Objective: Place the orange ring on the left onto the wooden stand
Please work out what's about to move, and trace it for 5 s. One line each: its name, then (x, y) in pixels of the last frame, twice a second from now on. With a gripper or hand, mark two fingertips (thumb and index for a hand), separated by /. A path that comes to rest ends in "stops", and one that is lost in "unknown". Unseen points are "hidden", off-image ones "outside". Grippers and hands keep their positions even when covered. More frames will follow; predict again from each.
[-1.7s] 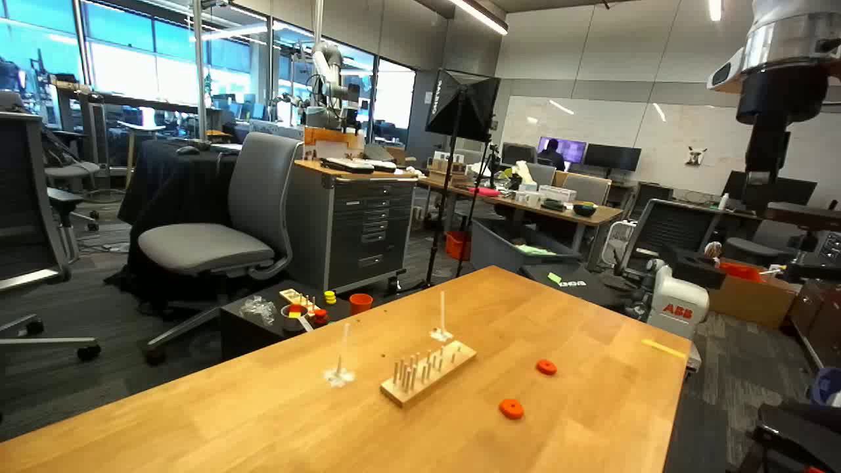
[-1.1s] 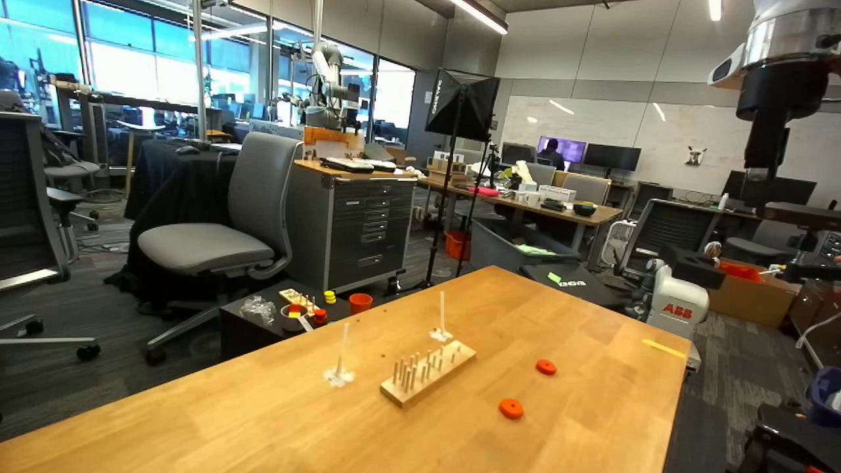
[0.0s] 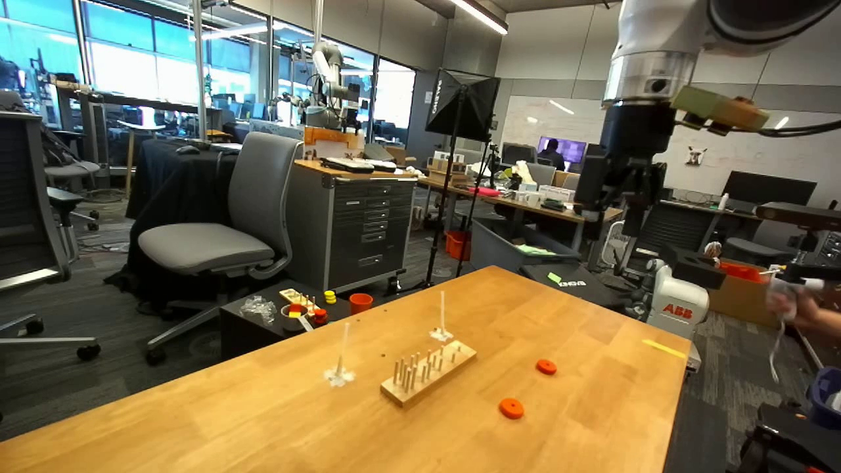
operator's hand: (784, 292)/(766, 300) (809, 290)/(780, 294) (828, 303)/(795, 296) outside outside outside outside outside outside outside outside
gripper: (628, 235)/(591, 238) (611, 247)/(571, 252) (563, 297)/(517, 309) (556, 324)/(514, 345) (570, 314)/(540, 346) (550, 322)/(517, 348) (557, 327)/(527, 353) (528, 359)/(499, 382) (522, 387)/(495, 411) (516, 401)/(488, 424) (517, 404)/(492, 423)

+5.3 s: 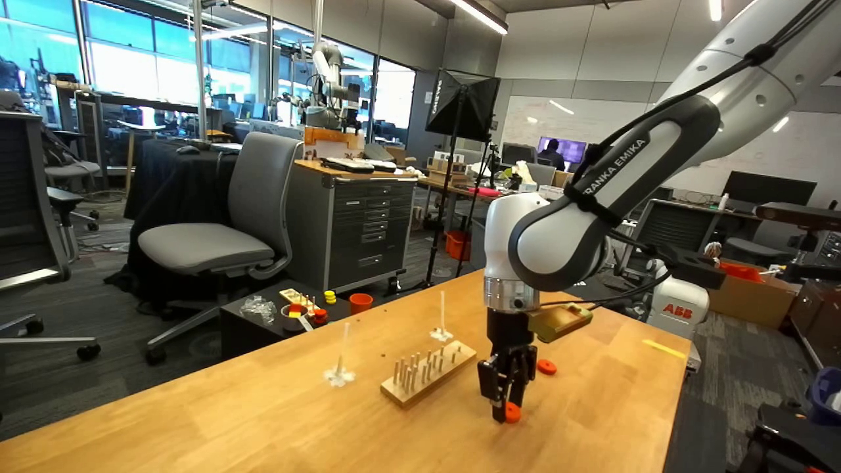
orange ring: (510, 411) (523, 419) (516, 410) (484, 380) (460, 342) (457, 333) (454, 338) (453, 343) (451, 347) stops
operator's hand: outside outside outside (774, 268)/(756, 273) (771, 279)/(754, 285) (784, 291)/(764, 291) (791, 296)/(771, 290) (797, 299)/(777, 303) (800, 305)/(781, 310) stops
gripper: (515, 409)/(500, 420) (530, 415)/(517, 425) (523, 409)/(510, 417) (489, 380)/(472, 384) (467, 341)/(447, 341) (466, 334)/(447, 332) (463, 342)/(443, 340) (463, 344)/(444, 342) (462, 350)/(443, 348) stops

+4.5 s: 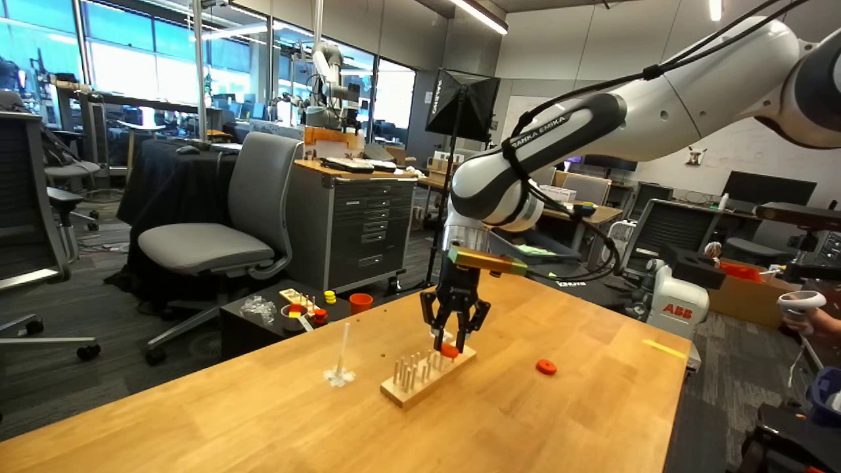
orange ring: (448, 349) (449, 349) (451, 349) (451, 349) (452, 349) (452, 350) (453, 351) (457, 357) (461, 364) stops
operator's hand: (803, 305)/(783, 313) (806, 307)/(786, 314) (809, 310)/(788, 315) (818, 309)/(793, 315) (825, 310)/(802, 315) (833, 311)/(810, 317) (837, 313)/(815, 318) outside outside outside (821, 210)/(788, 204)
gripper: (459, 353)/(440, 351) (459, 352)/(441, 351) (461, 352)/(442, 350) (462, 352)/(443, 351) (462, 352)/(443, 351) (463, 353)/(444, 351) (463, 353)/(445, 352) (467, 363)/(448, 362) (474, 365)/(443, 363) (481, 358)/(441, 359) (513, 357)/(476, 368)

